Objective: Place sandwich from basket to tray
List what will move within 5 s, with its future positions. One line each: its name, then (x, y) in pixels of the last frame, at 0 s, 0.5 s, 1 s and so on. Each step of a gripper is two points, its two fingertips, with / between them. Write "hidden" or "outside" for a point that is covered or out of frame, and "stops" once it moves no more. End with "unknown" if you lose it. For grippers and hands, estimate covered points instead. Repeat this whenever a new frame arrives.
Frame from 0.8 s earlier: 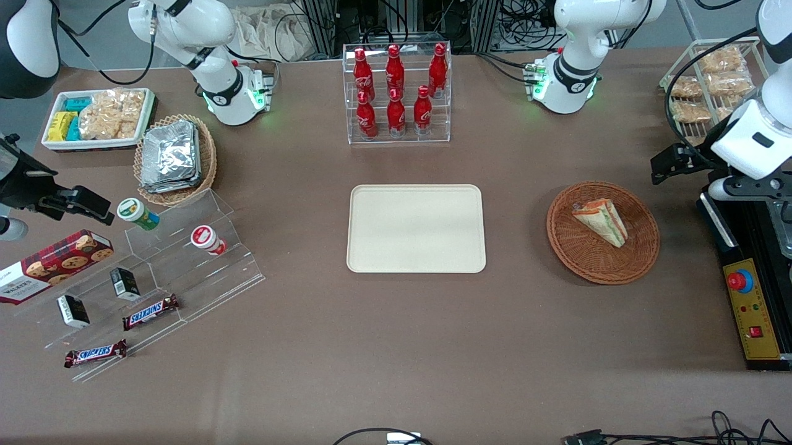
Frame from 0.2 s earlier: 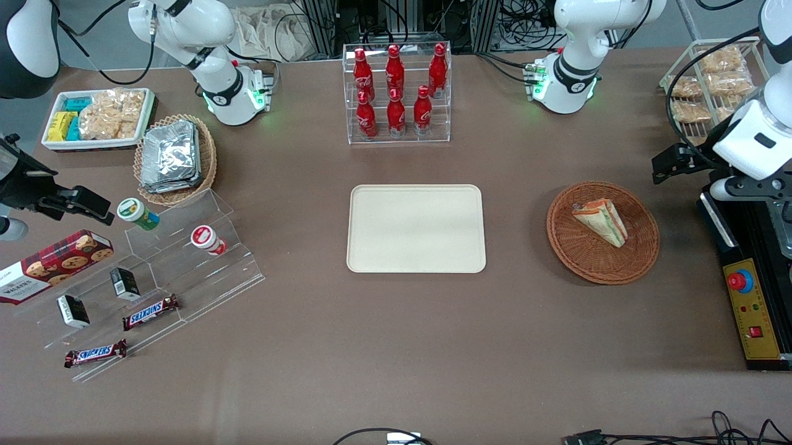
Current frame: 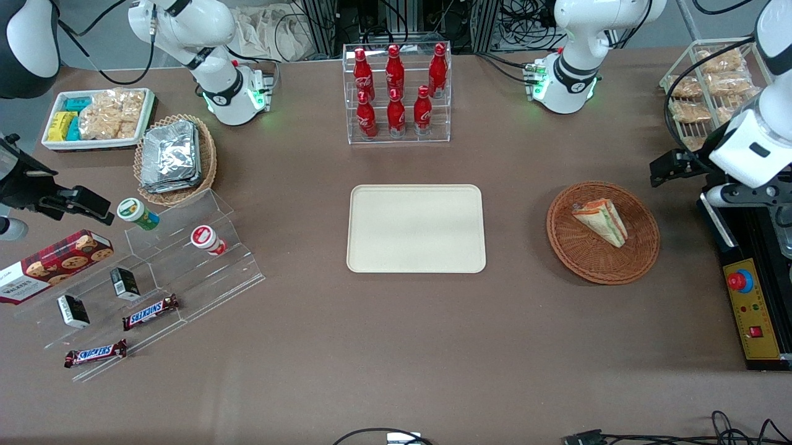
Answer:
wrapped triangular sandwich: (603, 221) (603, 221) (603, 221) (603, 221) (603, 221) (603, 221) (604, 221) (606, 221) (609, 219) (613, 215) (576, 217)
gripper: (655, 183)/(706, 181) (631, 206)/(673, 196) (614, 214)/(648, 199) (606, 219)/(635, 203) (597, 223)/(623, 207) (590, 224)/(615, 208) (587, 224)/(610, 209) (598, 221)/(607, 215) (617, 212)/(626, 208) (609, 205)/(619, 205) (573, 201)/(584, 203)

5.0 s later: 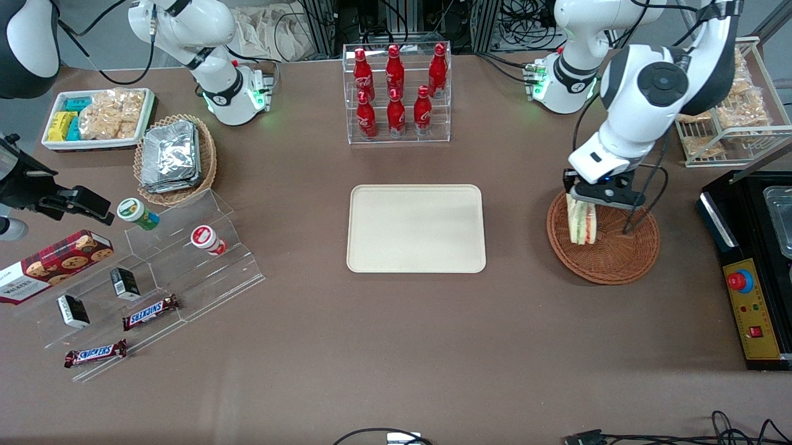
wrapped triangular sandwich: (582, 218) (521, 211) (485, 217) (467, 222) (458, 224) stops
gripper: (577, 201)/(587, 203) (520, 193)/(530, 196) (479, 201)/(489, 204) (465, 208)/(474, 210) (454, 215)/(461, 217) (449, 214)/(459, 216) (443, 218)/(474, 224) (473, 250)/(509, 251) (519, 269)/(559, 261) (557, 267)/(599, 259) (604, 253)/(651, 248)

